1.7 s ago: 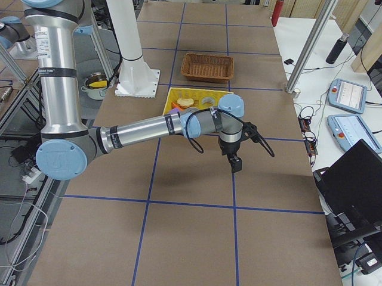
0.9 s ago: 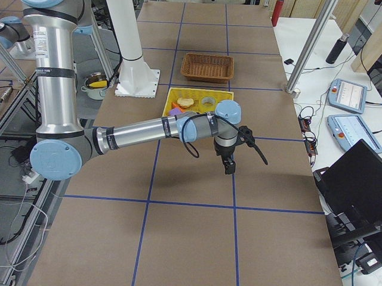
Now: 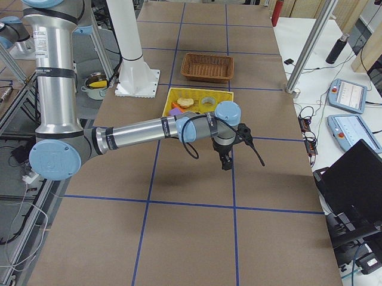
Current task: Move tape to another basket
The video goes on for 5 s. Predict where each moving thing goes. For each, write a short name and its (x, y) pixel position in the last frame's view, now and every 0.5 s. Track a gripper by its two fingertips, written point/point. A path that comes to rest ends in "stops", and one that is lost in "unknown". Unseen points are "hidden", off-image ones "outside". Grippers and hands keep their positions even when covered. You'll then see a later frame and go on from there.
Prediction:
robot's left gripper: outside/(212, 3) outside/(212, 3) outside/(212, 3) outside/(212, 2) outside outside outside outside outside outside/(213, 0) (215, 9)/(216, 8)
robot's right gripper: (216, 149)/(224, 166) (220, 125)/(222, 142) (215, 101)/(217, 116) (209, 97)/(214, 109) (212, 100)/(217, 111) (211, 102)/(216, 113) (209, 104)/(214, 115) (209, 107)/(211, 112) (211, 102)/(212, 105) (212, 85)/(212, 88) (208, 68)/(208, 72)

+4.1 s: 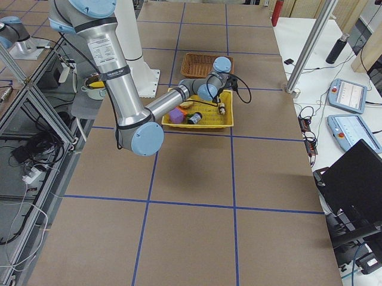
yellow tape roll: hidden hidden hidden (204, 48) (203, 39) (196, 37) (193, 36) (192, 35) (192, 35) (194, 35) (198, 38)
robot's left gripper: outside (213, 1)/(214, 2) (216, 12)/(216, 10) (215, 26)/(215, 23) (210, 33)/(213, 23) (200, 33)/(205, 20) (193, 33)/(198, 19) (191, 33)/(195, 21) (192, 30)/(194, 25) (193, 30)/(194, 26) (199, 34)/(200, 30)
robot's right gripper: (212, 98)/(213, 101) (211, 80)/(211, 83) (206, 65)/(207, 69) (205, 57)/(205, 61) (202, 47)/(201, 51) (194, 43)/(193, 47) (190, 42)/(189, 45) (191, 41)/(189, 45) (191, 38)/(188, 44) (195, 34)/(189, 48) (202, 42)/(198, 58)

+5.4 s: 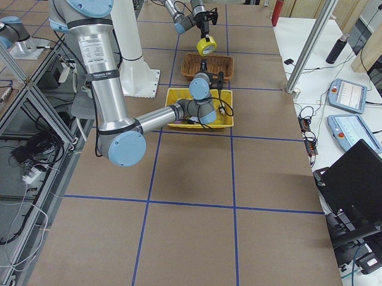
yellow tape roll: (207, 46) (208, 48) (209, 50) (208, 53) (206, 57) (206, 61) (207, 64) (208, 66) stops
robot's left gripper: (207, 45)/(208, 42) (210, 50)/(211, 49) (210, 53)/(211, 54) (207, 57)/(208, 59) (204, 62)/(205, 63) (207, 66)/(208, 67) (208, 70)/(209, 71) (208, 71)/(209, 73) (210, 60)/(213, 66) (218, 33)/(217, 39) (227, 9)/(223, 16)
robot's right gripper: (205, 63)/(203, 79) (214, 96)/(216, 113) (224, 122)/(230, 139) (227, 143)/(235, 160) (224, 157)/(233, 174) (221, 157)/(228, 175) stops

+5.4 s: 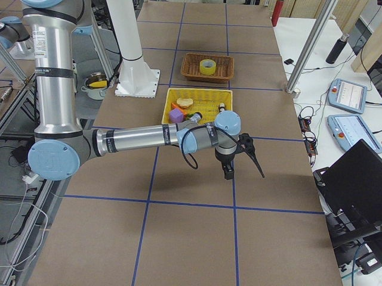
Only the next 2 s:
robot's right gripper: (220, 159)/(227, 176) (218, 160)/(224, 178) (218, 161)/(223, 179) (217, 161)/(222, 180) (216, 163)/(221, 181)

